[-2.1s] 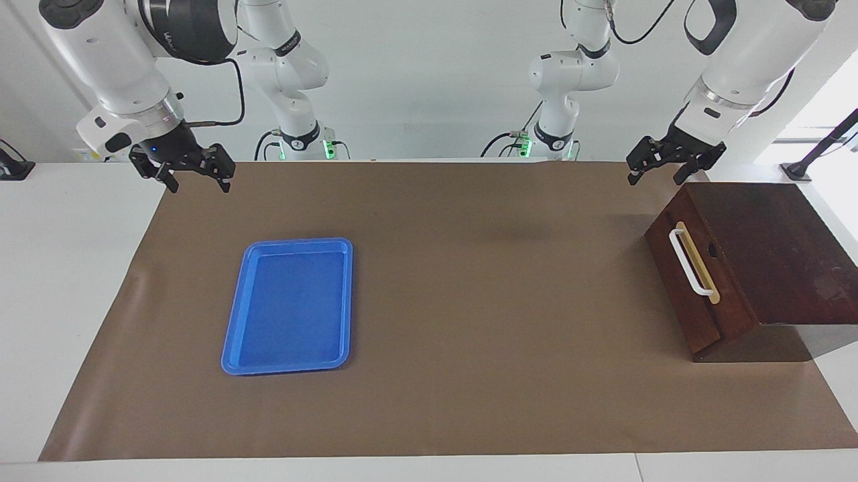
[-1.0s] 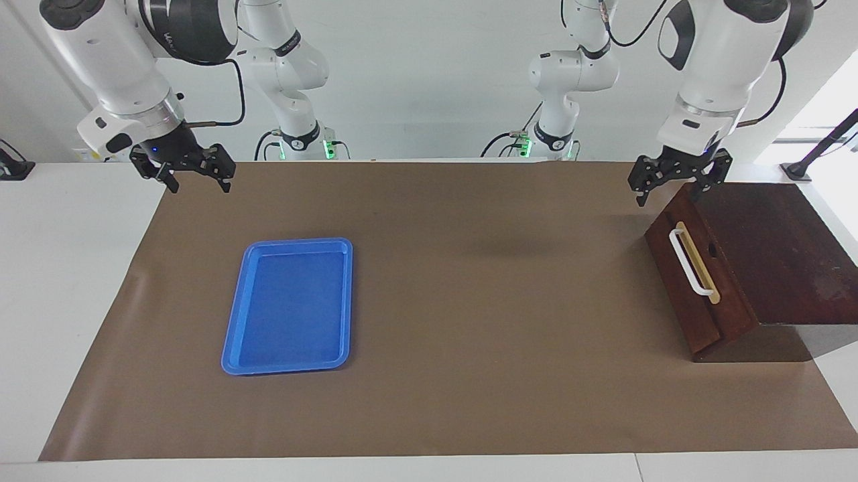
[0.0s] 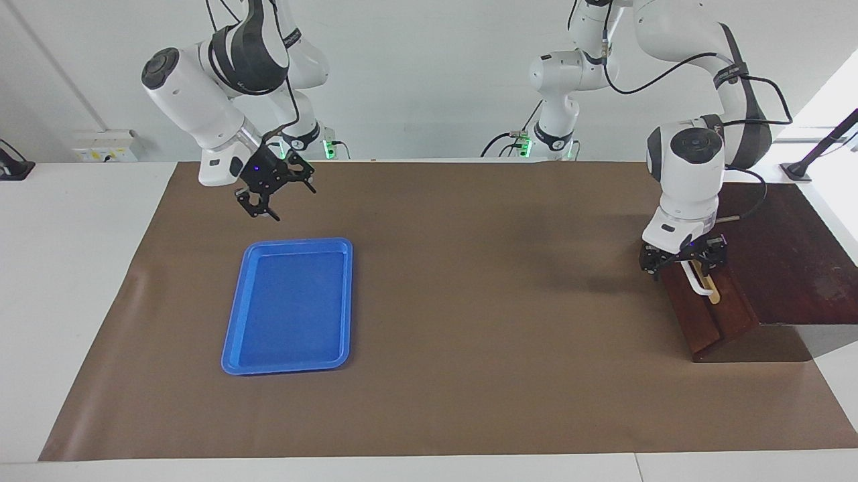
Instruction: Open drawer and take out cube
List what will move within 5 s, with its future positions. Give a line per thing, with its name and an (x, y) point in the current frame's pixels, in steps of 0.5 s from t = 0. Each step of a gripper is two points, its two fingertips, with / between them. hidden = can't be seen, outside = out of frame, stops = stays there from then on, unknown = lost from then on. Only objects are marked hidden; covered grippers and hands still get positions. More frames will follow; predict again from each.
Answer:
yellow cube: hidden hidden (670, 241) (667, 241) (664, 241) (664, 241) (664, 241) (664, 241) (664, 241) (662, 240) (646, 226)
wooden drawer with white handle: (745, 269) (745, 269) (701, 268) (691, 268) stops
robot's left gripper: (659, 277)/(705, 272) (647, 282)/(690, 278) (592, 287)/(634, 282) (586, 287)/(628, 282) (587, 286)/(629, 280) (607, 274)/(648, 262) (706, 261)/(710, 228) (701, 258)/(687, 226) (689, 259)/(672, 228) (682, 256)/(672, 237) (716, 227)/(704, 207)
robot's right gripper: (278, 217)/(311, 192) (318, 240)/(336, 204) (361, 239)/(369, 203) (397, 226)/(399, 191) (434, 228)/(430, 195) (472, 235)/(466, 202) (501, 233)/(496, 200) (502, 234)/(497, 201) (499, 235)/(493, 203) (499, 238)/(491, 207) (494, 243)/(487, 211)

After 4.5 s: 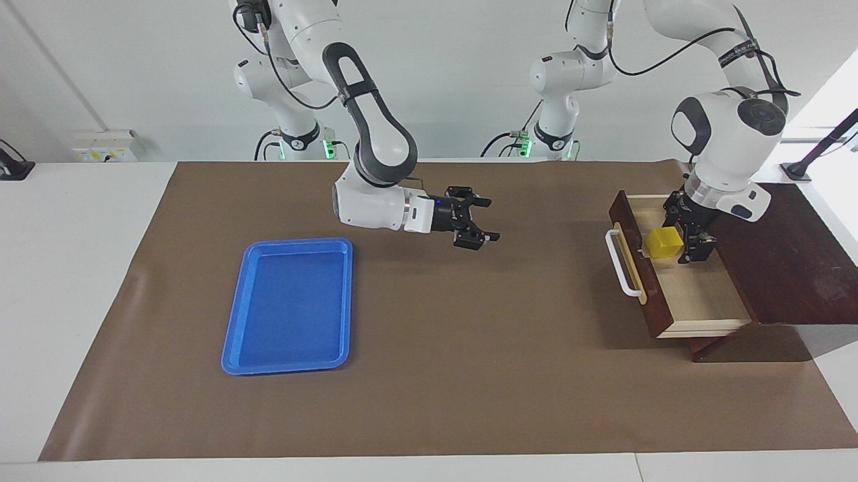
yellow cube: (664, 241) (647, 227) (625, 214) (572, 215) (558, 216) (547, 218) (540, 218) stops
robot's left gripper: (683, 256)/(671, 236) (714, 231)/(702, 212) (639, 228)/(628, 207) (590, 227)/(582, 208) (568, 228)/(558, 210) (565, 230)/(555, 212) (557, 229)/(549, 211) (557, 229)/(548, 211) (558, 230)/(549, 212) (561, 232)/(549, 208) (616, 248)/(599, 217)
robot's right gripper: (499, 238)/(491, 207) (494, 243)/(487, 211) (504, 234)/(495, 205) (518, 236)/(508, 207) (534, 235)/(526, 204) (537, 237)/(530, 205) (543, 239)/(536, 206) (544, 238)/(537, 206) (548, 230)/(543, 211) stops

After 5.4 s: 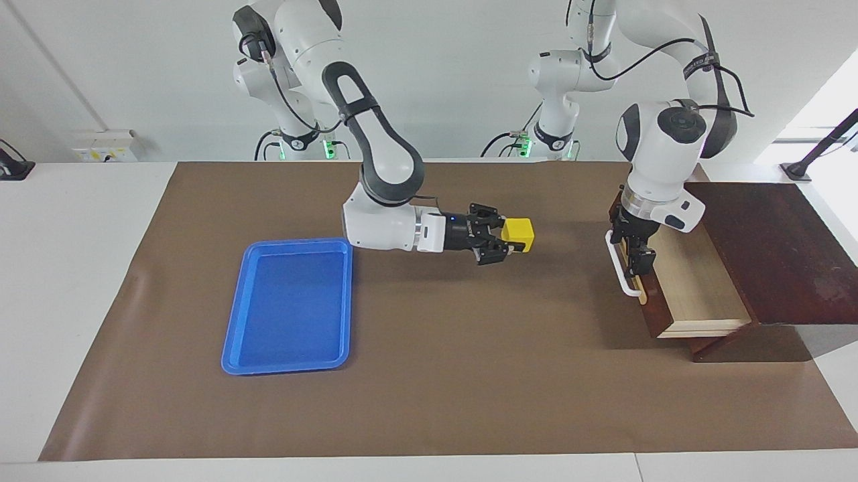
yellow cube: (517, 234) (418, 283) (332, 304) (315, 307) (319, 313) stops
wooden drawer with white handle: (686, 268) (700, 266) (749, 266) stops
robot's left gripper: (631, 276)/(617, 245) (651, 278)/(638, 247) (717, 270)/(701, 240) (667, 261)/(666, 230) (621, 233)/(654, 217) (624, 191)/(667, 185) (631, 192)/(674, 187) stops
robot's right gripper: (521, 248)/(516, 229) (426, 295)/(425, 274) (336, 317)/(340, 295) (319, 322)/(324, 301) (323, 325)/(327, 305) (318, 332)/(325, 300) (322, 324)/(328, 285) (307, 294)/(316, 249) (282, 242)/(312, 199) (217, 160)/(268, 140) (186, 157)/(238, 154)

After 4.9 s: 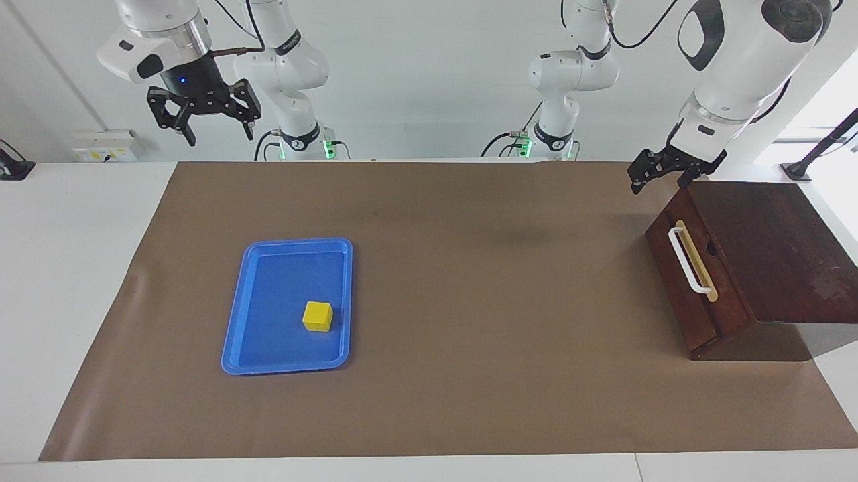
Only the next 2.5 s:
robot's right gripper: (189, 150)/(242, 146) (193, 186)/(243, 185) stops

